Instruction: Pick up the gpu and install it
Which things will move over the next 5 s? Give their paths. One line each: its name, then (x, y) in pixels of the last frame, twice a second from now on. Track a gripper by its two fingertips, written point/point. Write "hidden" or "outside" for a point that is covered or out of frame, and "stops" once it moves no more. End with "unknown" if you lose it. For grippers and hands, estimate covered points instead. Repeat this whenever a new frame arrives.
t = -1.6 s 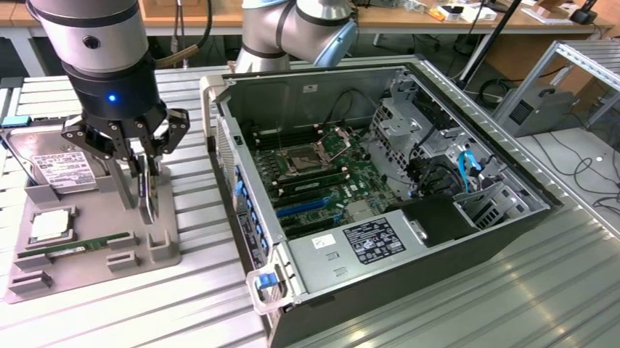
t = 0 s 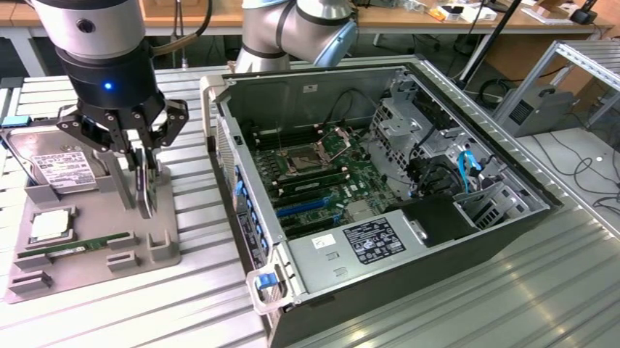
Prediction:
graphics card: (145, 180) (145, 178) (144, 177) (143, 175) (142, 173) (142, 171) (141, 168) (141, 166) stops
gripper: (153, 163)/(139, 165) (152, 162)/(138, 163) (152, 159)/(137, 161) (151, 157)/(137, 159) (151, 155)/(136, 157) (150, 153)/(135, 154) (149, 150)/(135, 152) (149, 148)/(134, 150) (148, 146)/(133, 148) stops

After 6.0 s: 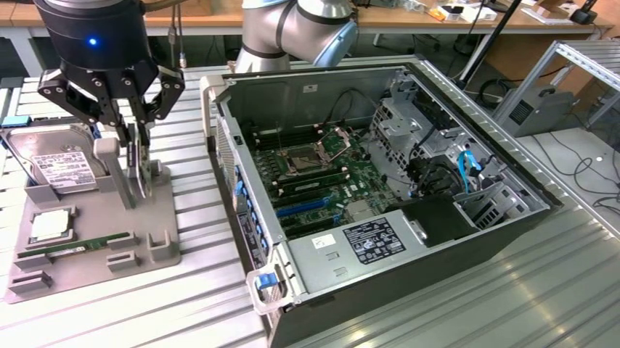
graphics card: (139, 158) (138, 156) (137, 154) (137, 151) (136, 149) (136, 147) (135, 146) (135, 144) (134, 142) (133, 140) (133, 137)
gripper: (146, 139)/(131, 141) (146, 137)/(130, 138) (145, 135)/(130, 136) (145, 133)/(129, 134) (144, 130)/(128, 132) (143, 128)/(127, 130) (143, 127)/(127, 128) (143, 125)/(126, 127) (142, 123)/(126, 125) (141, 120)/(125, 122) (141, 117)/(124, 118)

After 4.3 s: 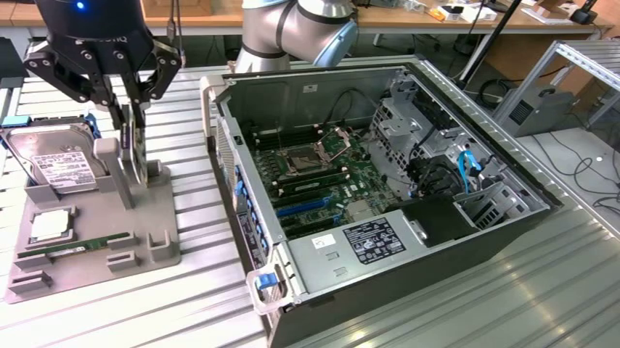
graphics card: (134, 141) (133, 138) (132, 135) (131, 132) (131, 129) (129, 125) (129, 123) (128, 121) (127, 119) stops
gripper: (142, 122)/(125, 123) (141, 118)/(124, 119) (140, 116)/(124, 117) (139, 112)/(123, 114) (139, 109)/(122, 111) (138, 107)/(121, 108) (137, 103)/(120, 104) (136, 101)/(119, 102) (136, 99)/(118, 100) (135, 96)/(118, 97) (134, 93)/(117, 94)

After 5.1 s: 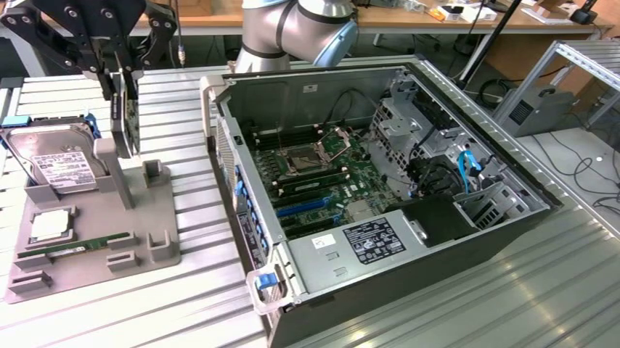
graphics card: (126, 114) (125, 112) (125, 110) (124, 108) (123, 105) (122, 102) (121, 98) (119, 94) (118, 90) stops
gripper: (134, 93)/(117, 94) (134, 90)/(116, 91) (133, 88)/(115, 88) (132, 86)/(115, 86) (132, 83)/(114, 84) (131, 79)/(112, 80) (130, 75)/(111, 75) (129, 71)/(110, 71) (127, 66)/(109, 67) (126, 62)/(107, 63) (131, 62)/(112, 62)

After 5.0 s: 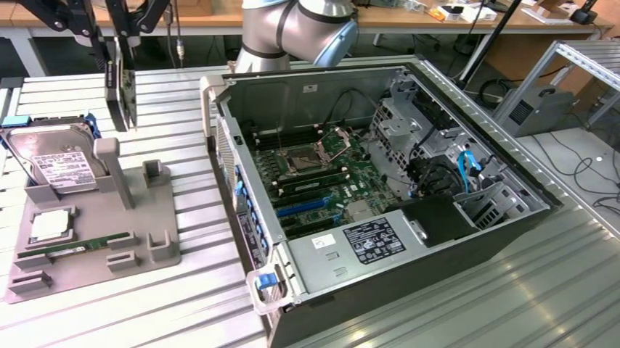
graphics card: (121, 87) (134, 87) (147, 91) (152, 91) (157, 90) (163, 89) (168, 88) (175, 87) (180, 87) (186, 86) (191, 85)
gripper: (131, 62)/(112, 62) (145, 61)/(126, 62) (154, 65)/(136, 65) (161, 67)/(142, 68) (167, 67)/(149, 67) (171, 66)/(153, 67) (176, 66)/(158, 67) (183, 66)/(165, 66) (190, 65)/(173, 66) (193, 65)/(176, 66) (200, 65)/(183, 65)

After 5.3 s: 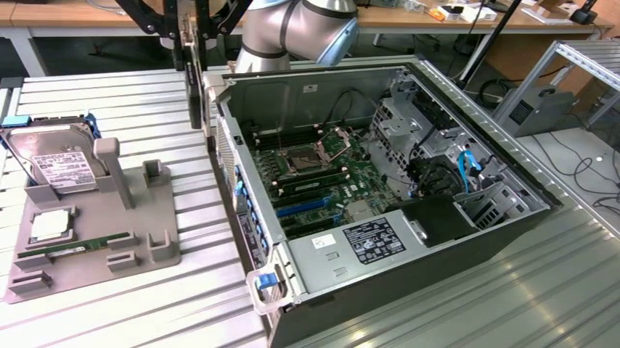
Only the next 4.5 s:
graphics card: (195, 85) (200, 84) (205, 84) (211, 83) (216, 82) (222, 82) (227, 81) (233, 80) (238, 80) (241, 80)
gripper: (202, 65)/(186, 65) (208, 64)/(191, 65) (213, 64)/(197, 64) (218, 64)/(202, 64) (223, 63)/(207, 64) (227, 63)/(211, 64) (232, 63)/(217, 63) (238, 63)/(223, 63) (243, 62)/(228, 63) (248, 62)/(233, 62)

